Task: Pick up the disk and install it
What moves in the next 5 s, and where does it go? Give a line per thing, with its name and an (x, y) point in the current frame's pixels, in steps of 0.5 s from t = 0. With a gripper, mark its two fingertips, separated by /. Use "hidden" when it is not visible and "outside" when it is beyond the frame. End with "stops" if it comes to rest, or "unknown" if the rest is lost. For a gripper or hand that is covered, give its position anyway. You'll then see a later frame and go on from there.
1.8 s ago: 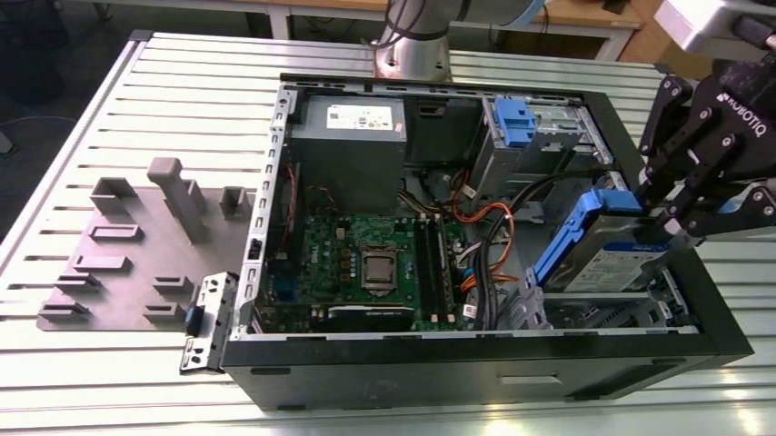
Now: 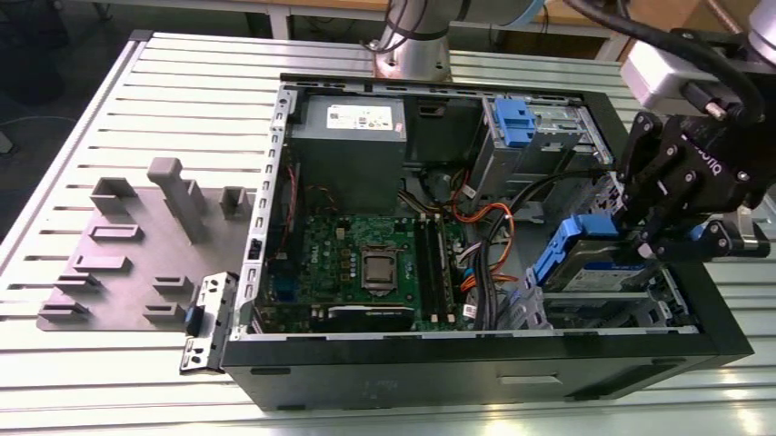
hard drive in blue caddy: (595, 274) (591, 279) (588, 283) (581, 289) (569, 302) stops
black robot gripper: (609, 235)/(618, 259) (603, 240)/(611, 264) (597, 244)/(606, 268) (594, 245)/(605, 272) (594, 243)/(607, 275) (594, 243)/(607, 277) (593, 244)/(606, 278) (592, 245)/(605, 279) (593, 245)/(606, 278) stops

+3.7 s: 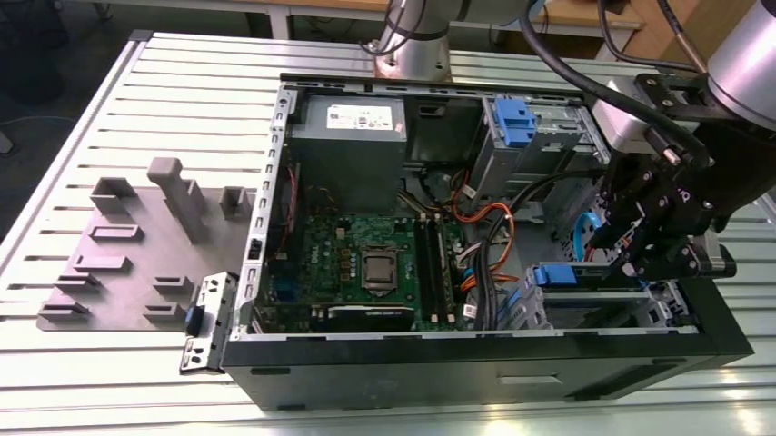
black robot gripper: (592, 246)/(605, 280) (593, 244)/(607, 278) (595, 242)/(609, 275) (596, 241)/(610, 273) (598, 238)/(613, 270) (598, 233)/(613, 264) (597, 228)/(612, 259) (596, 230)/(610, 262) (595, 232)/(608, 263) (594, 235)/(607, 263) (595, 244)/(602, 259)

